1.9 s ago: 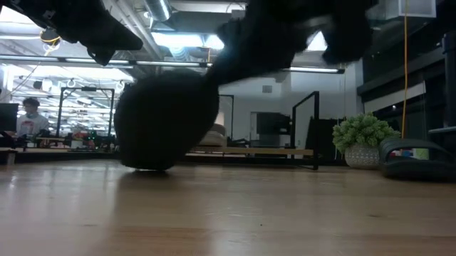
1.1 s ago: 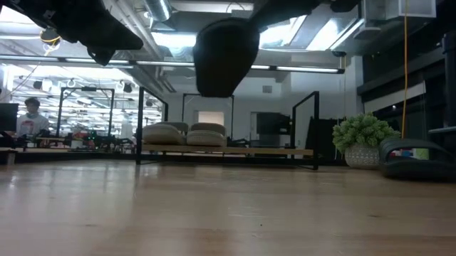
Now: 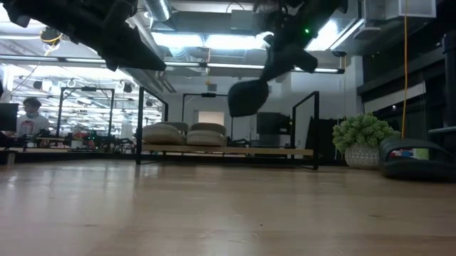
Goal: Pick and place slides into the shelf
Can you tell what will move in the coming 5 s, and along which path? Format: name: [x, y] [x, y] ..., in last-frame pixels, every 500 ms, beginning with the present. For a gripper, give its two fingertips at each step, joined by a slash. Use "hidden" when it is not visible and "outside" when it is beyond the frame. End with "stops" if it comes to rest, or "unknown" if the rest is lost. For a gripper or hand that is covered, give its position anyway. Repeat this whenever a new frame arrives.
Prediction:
black slide sandal: [248, 98] [247, 110] [247, 121] [247, 132] [246, 133] stops
robot's right gripper: [260, 83]/[260, 83] [262, 95]/[262, 95] [259, 118]/[258, 118] [256, 120]/[256, 120] [257, 121]/[257, 121] [259, 122]/[258, 122] [259, 122]/[256, 121] [257, 121]/[253, 119] [268, 89]/[268, 89] [305, 68]/[305, 68] [370, 74]/[370, 74]

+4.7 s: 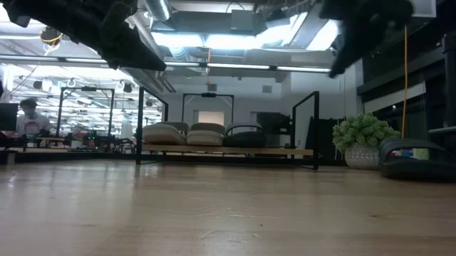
black slide sandal: [420, 161] [420, 161] [420, 161] [420, 161] [420, 161] [420, 161] [422, 160] [394, 133] [346, 88] [308, 63] [291, 75]
robot's right gripper: [331, 77]/[331, 77] [398, 81]/[398, 81] [445, 98]/[444, 98] [453, 133]/[445, 131] [452, 162]/[441, 154] [440, 178]/[431, 169] [436, 181]/[432, 177] [424, 164]/[423, 163] [379, 81]/[378, 82] [326, 24]/[325, 25] [303, 63]/[302, 63]

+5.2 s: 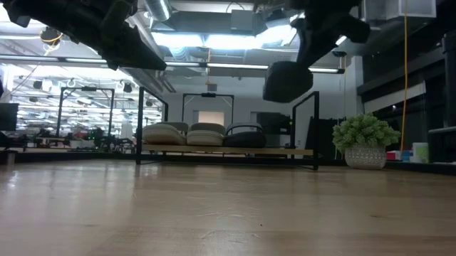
black slide sandal: [287, 82] [289, 108] [287, 121] [286, 131] [286, 133] [286, 134] stops
robot's left gripper: [165, 67]/[165, 67] [165, 67]/[165, 67] [165, 67]/[165, 67] [165, 67]/[165, 67] [165, 67]/[165, 67] [165, 67]/[165, 67] [165, 67]/[165, 67] [165, 67]/[165, 67] [165, 67]/[165, 67] [165, 67]/[165, 67] [166, 51]/[166, 50]
robot's right gripper: [299, 72]/[298, 72] [297, 98]/[296, 98] [296, 118]/[296, 118] [296, 123]/[295, 122] [295, 134]/[294, 134] [295, 135]/[294, 135] [294, 138]/[293, 137] [295, 138]/[292, 137] [296, 137]/[289, 134] [285, 109]/[283, 108] [284, 70]/[284, 70]

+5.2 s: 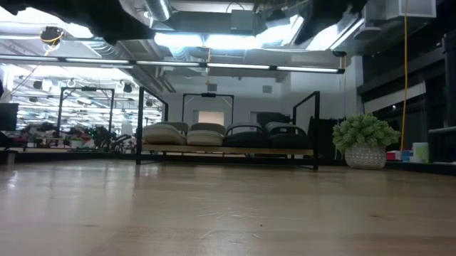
robot's left gripper: [157, 36]/[157, 36] [131, 37]/[131, 37] [127, 64]/[127, 64] [118, 63]/[118, 63] [118, 64]/[118, 64] stops
robot's right gripper: [296, 46]/[296, 46] [309, 41]/[309, 41] [318, 60]/[318, 60] [320, 52]/[319, 52] [337, 38]/[337, 38] [348, 53]/[348, 53] [344, 77]/[344, 77] [346, 85]/[345, 85] [346, 84]/[345, 85] [358, 81]/[358, 81] [372, 57]/[372, 58]

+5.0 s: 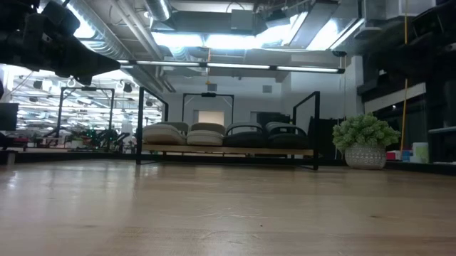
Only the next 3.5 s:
robot's right gripper: [372, 57]/[372, 58] [390, 46]/[389, 47] stops

